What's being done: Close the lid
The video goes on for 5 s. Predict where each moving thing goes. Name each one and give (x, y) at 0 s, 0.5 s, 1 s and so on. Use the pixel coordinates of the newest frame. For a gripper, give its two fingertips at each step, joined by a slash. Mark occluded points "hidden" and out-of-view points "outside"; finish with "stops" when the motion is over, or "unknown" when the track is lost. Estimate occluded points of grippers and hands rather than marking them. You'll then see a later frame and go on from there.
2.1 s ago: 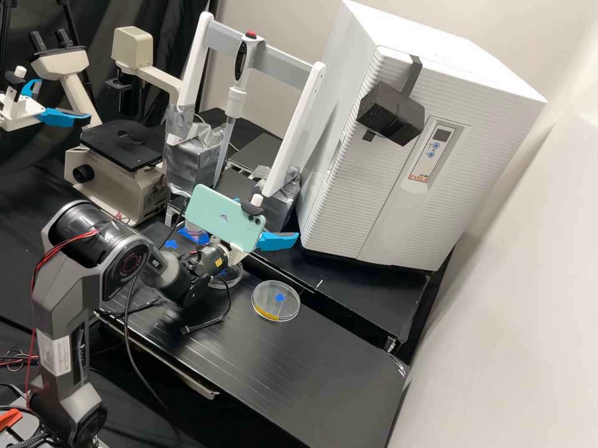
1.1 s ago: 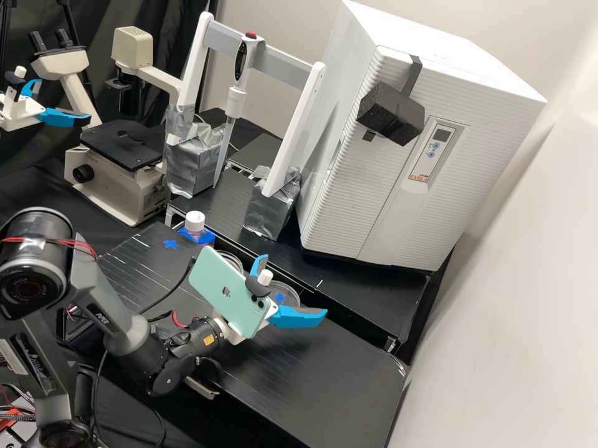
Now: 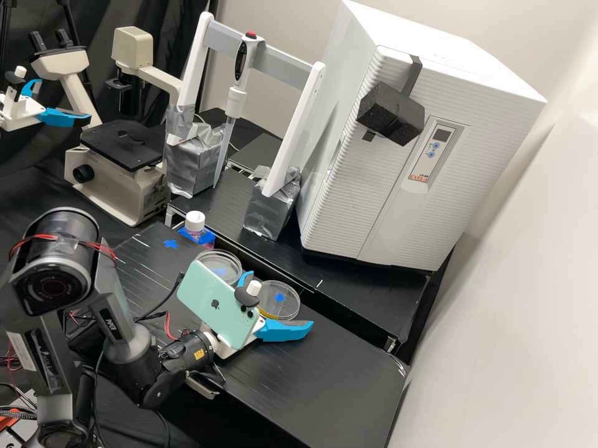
clear petri dish lid with yellow tape: (276, 301) (279, 301) (284, 304) (286, 305) (276, 283) (235, 236) (225, 247) (215, 259) (217, 265) (229, 270) (233, 271)
robot's right gripper: (308, 332)/(264, 289) (310, 327)/(276, 293) (311, 328)/(276, 293) (310, 328)/(276, 293) (308, 314)/(273, 276) (259, 247)/(213, 224) (237, 251)/(189, 237) (242, 268)/(196, 254) (247, 273)/(202, 258) (262, 282)/(219, 263) (263, 282)/(220, 262)

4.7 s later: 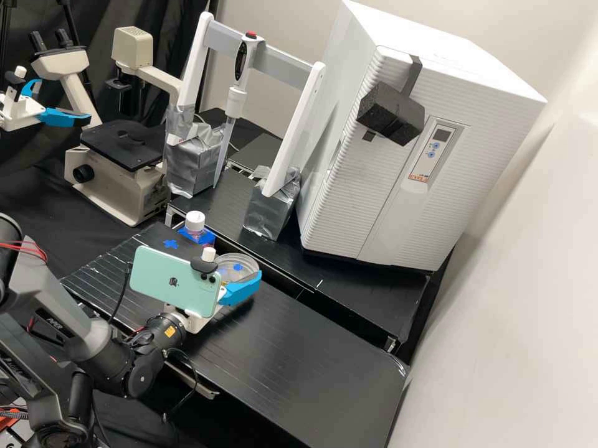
clear petri dish base: (225, 273) (227, 273) (228, 273) (230, 274) (231, 274) (234, 276) stops

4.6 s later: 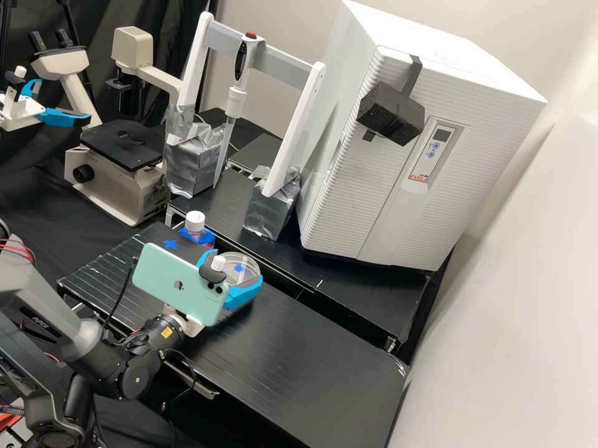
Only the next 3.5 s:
robot's right gripper: (266, 290)/(225, 262) (262, 288)/(220, 262) (263, 290)/(222, 263) (263, 287)/(221, 261) (264, 290)/(223, 263) (272, 301)/(210, 261) (274, 298)/(211, 260) (273, 263)/(207, 225)

